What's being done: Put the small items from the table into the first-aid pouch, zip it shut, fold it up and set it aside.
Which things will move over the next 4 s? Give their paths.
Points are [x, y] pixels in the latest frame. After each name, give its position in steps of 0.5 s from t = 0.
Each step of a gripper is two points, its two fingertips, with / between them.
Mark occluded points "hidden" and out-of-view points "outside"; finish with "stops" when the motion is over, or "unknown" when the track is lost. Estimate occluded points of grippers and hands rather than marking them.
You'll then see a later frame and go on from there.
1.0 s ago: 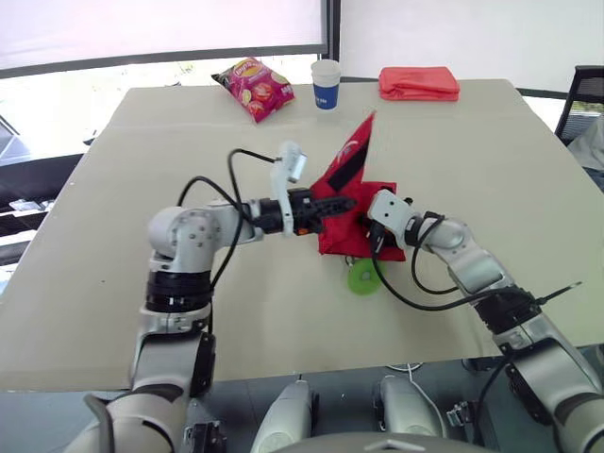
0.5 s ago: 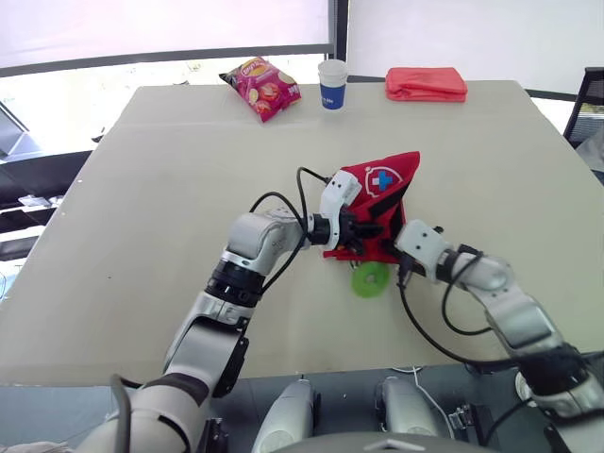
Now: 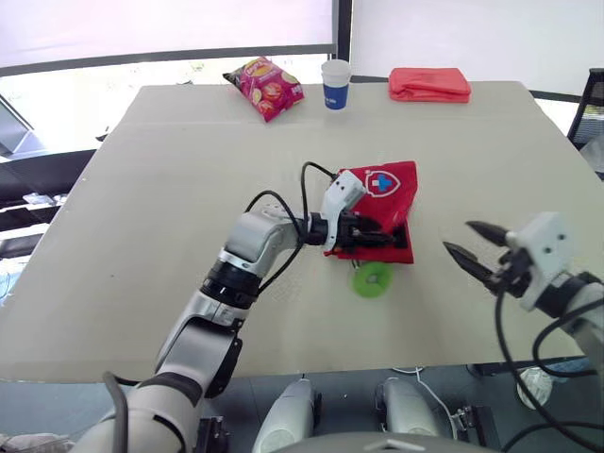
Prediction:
red first-aid pouch: [374, 213] [373, 215] [366, 215] [362, 214] [372, 209] [434, 195] [553, 189] [562, 187] [561, 187]
green ring charm: [373, 278] [373, 278] [367, 277] [364, 277] [361, 270] [380, 240] [471, 192] [490, 189] [489, 190]
left gripper: [381, 226]/[394, 241] [378, 226]/[392, 246] [352, 225]/[367, 250] [304, 225]/[318, 262] [291, 225]/[302, 267] [319, 207]/[336, 247] [379, 173]/[404, 209] [369, 178]/[393, 211] [340, 184]/[366, 209]
right gripper: [466, 223]/[443, 242] [416, 206]/[408, 224] [396, 200]/[393, 211] [397, 197]/[396, 202] [385, 222]/[386, 226] [433, 211]/[433, 216] [536, 199]/[531, 204] [531, 200]/[510, 207] [524, 208]/[480, 218]

